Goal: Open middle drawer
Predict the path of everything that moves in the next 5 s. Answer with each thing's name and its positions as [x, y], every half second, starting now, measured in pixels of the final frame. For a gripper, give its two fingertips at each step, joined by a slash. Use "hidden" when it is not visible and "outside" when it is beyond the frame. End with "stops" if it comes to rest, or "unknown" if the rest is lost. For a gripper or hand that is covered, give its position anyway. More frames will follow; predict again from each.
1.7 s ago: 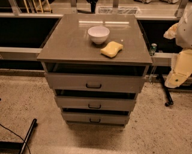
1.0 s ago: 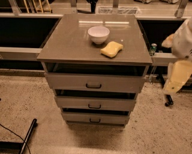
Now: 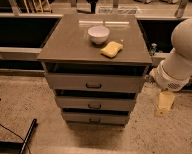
robot gripper: [150, 74]/[157, 116] [138, 87]/[139, 124] [134, 89]/[131, 124] [133, 91]/[129, 125] [131, 94]/[126, 127] [130, 98]/[124, 129] [126, 99]/[122, 130] [121, 98]/[120, 128] [117, 97]/[119, 126] [115, 96]/[117, 123] [113, 94]/[115, 121]

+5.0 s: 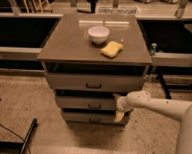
grey drawer with black handle: [95, 101] [95, 101] [95, 101] [95, 101] [95, 101] [95, 103] [95, 105] stops
robot gripper: [113, 94]/[115, 121] [111, 94]/[112, 121] [109, 94]/[109, 120] [108, 95]/[107, 119] [107, 97]/[105, 114] [106, 100]/[106, 113] [106, 103]/[107, 113] [106, 103]/[107, 119] [107, 102]/[107, 121] [107, 102]/[108, 122] [107, 106]/[107, 119]

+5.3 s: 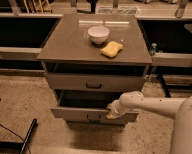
grey drawer with black handle: [94, 107] [94, 108] [94, 108] [94, 108] [94, 108] [94, 109] [94, 111] stops
robot gripper: [107, 108]/[107, 116] [107, 105]/[108, 121] [107, 102]/[109, 125] [107, 102]/[109, 128] [106, 108]/[108, 125] [106, 111]/[107, 121] [105, 114]/[106, 121] [105, 107]/[110, 129] [104, 109]/[110, 133] [103, 114]/[108, 133] [102, 118]/[105, 126]

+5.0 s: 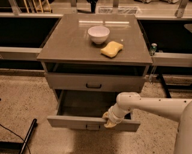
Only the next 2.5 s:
robot gripper: [102, 118]/[105, 126] [102, 123]/[105, 130] [103, 123]/[105, 130] [103, 123]/[106, 130] [103, 115]/[110, 134] [103, 107]/[114, 139]

